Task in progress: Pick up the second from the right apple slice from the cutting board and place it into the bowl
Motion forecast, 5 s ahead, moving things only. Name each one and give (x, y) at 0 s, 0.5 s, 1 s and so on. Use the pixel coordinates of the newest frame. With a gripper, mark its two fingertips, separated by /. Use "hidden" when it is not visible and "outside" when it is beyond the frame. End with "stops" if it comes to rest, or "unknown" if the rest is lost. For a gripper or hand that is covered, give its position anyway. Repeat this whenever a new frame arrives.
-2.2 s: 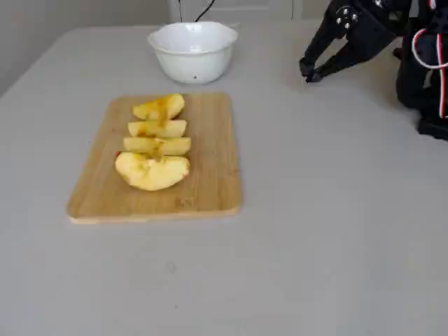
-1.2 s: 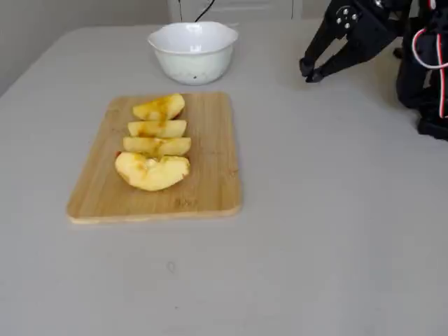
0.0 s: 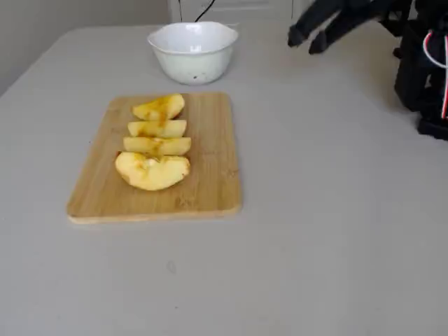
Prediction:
black robot gripper: (291, 45)/(311, 52) (216, 66)/(239, 59) (166, 91)/(193, 75) (155, 123)/(185, 105) (150, 142)/(178, 122) (152, 141)/(173, 122) (151, 140)/(170, 124) outside outside outside outside

